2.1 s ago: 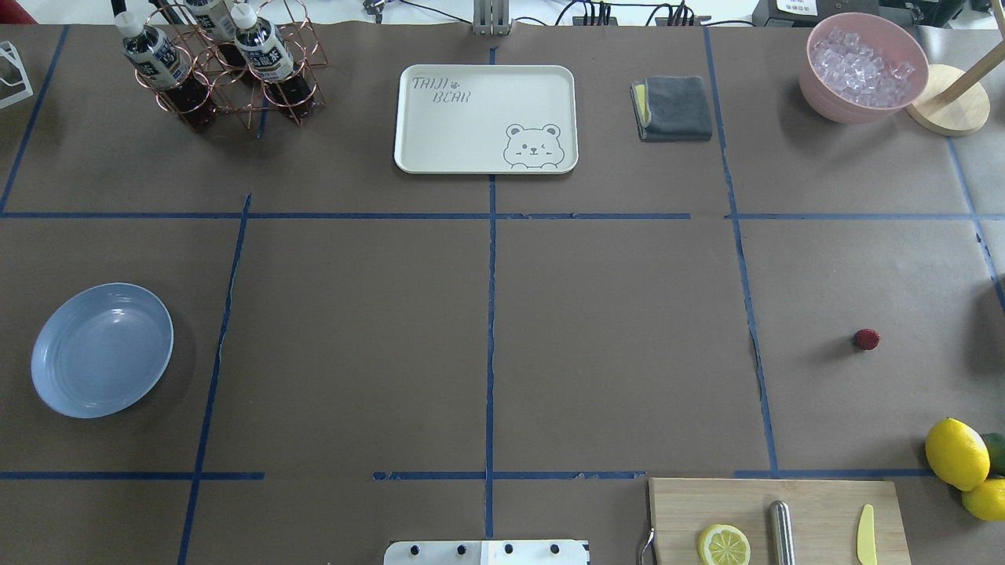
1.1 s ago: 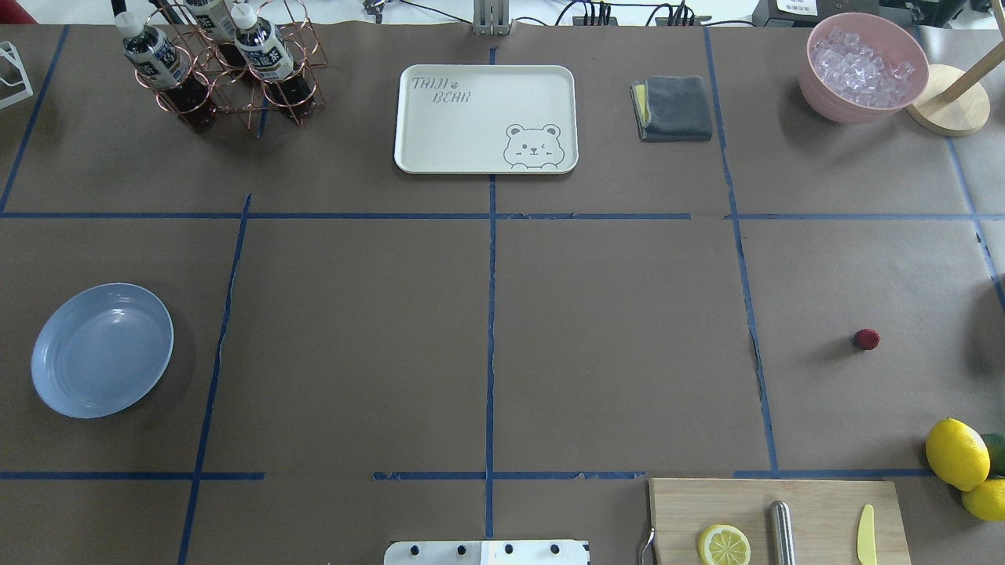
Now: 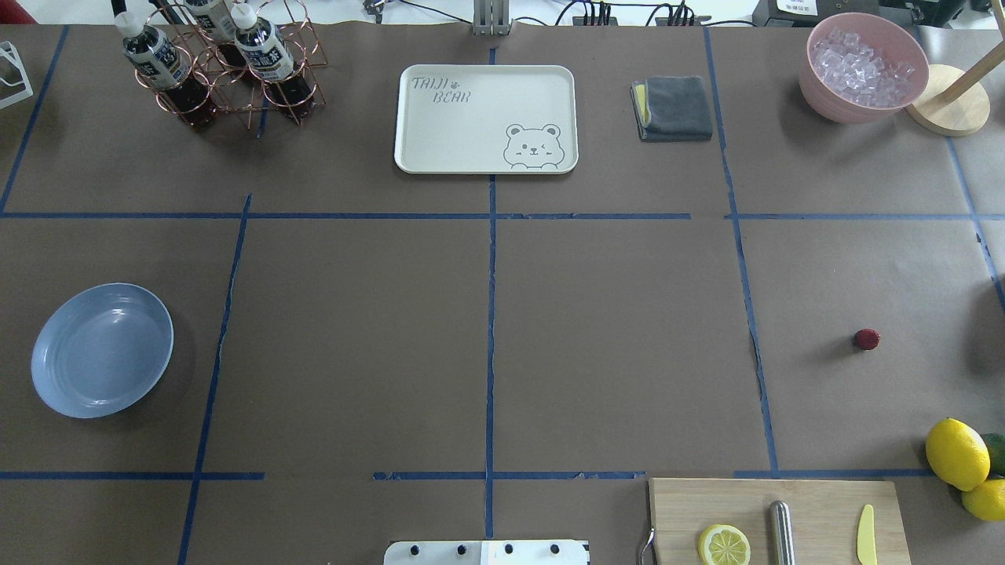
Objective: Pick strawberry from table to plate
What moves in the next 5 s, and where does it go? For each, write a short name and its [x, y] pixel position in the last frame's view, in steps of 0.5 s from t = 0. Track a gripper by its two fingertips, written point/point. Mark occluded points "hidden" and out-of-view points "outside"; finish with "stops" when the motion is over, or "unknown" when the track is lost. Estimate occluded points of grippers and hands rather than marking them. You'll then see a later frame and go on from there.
blue plate: [102, 350] [102, 350] [102, 350] [103, 350] [140, 340] [253, 301] [395, 282] [498, 332] stops
robot's left gripper: outside outside outside/[19, 327] [21, 342]/[43, 347] [50, 342]/[52, 342] [164, 286]/[166, 287] [351, 279]/[354, 279] [427, 332]/[430, 332] [416, 329]/[439, 331] [285, 240]/[340, 255] outside/[41, 137]
robot's right gripper: outside outside outside outside outside outside outside outside outside outside [945, 162]/[993, 145]

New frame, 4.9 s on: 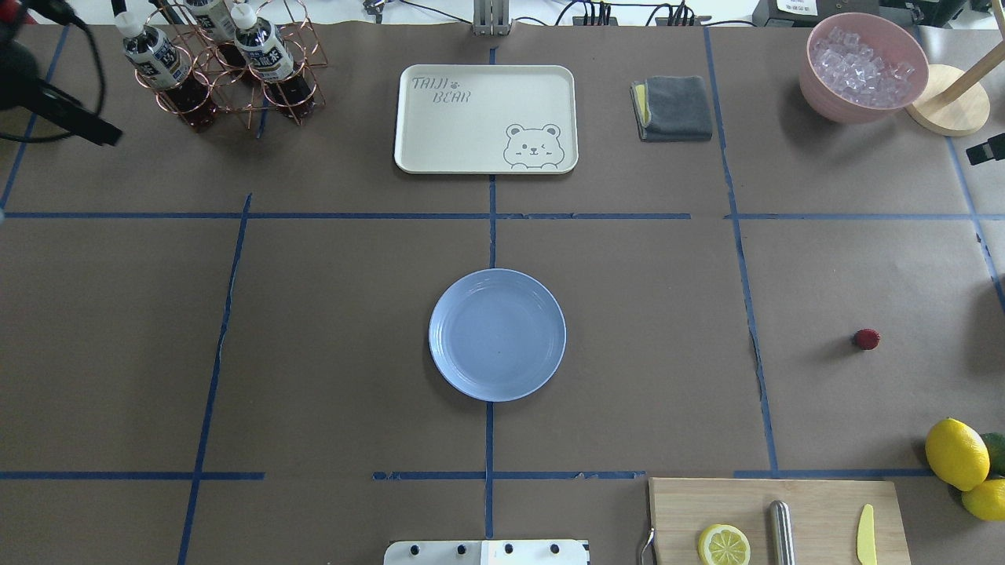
red strawberry: [865, 339] [865, 339] [865, 339] [865, 339] [865, 339] [865, 339] hidden hidden [518, 297] hidden hidden
robot's left gripper: [45, 116]/[103, 153] outside outside outside outside outside stops
robot's right gripper: [960, 160]/outside [912, 173]/[958, 155] [876, 209]/[925, 194] [858, 284]/[909, 269] [838, 327]/[883, 312] [830, 341]/[862, 329] [836, 344]/[853, 337] [746, 298]/[764, 292] [563, 278]/[583, 274] [480, 322]/[501, 320] [480, 338]/[500, 335]

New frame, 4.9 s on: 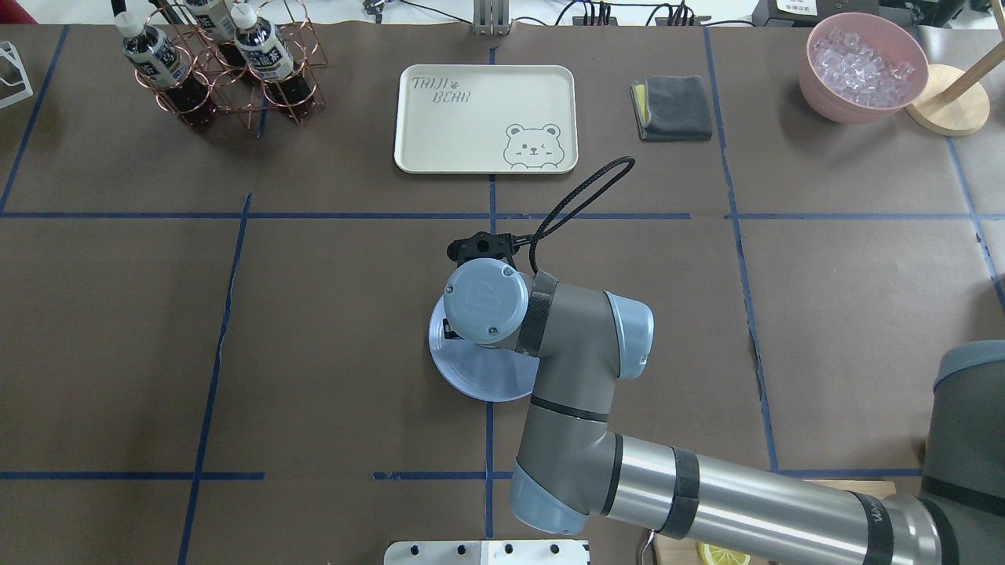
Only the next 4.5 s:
robot's right gripper: [480, 337]/[500, 334] [469, 337]/[505, 332] [511, 259]/[571, 252] [716, 187]/[772, 168] [926, 182]/[986, 156] outside outside stops

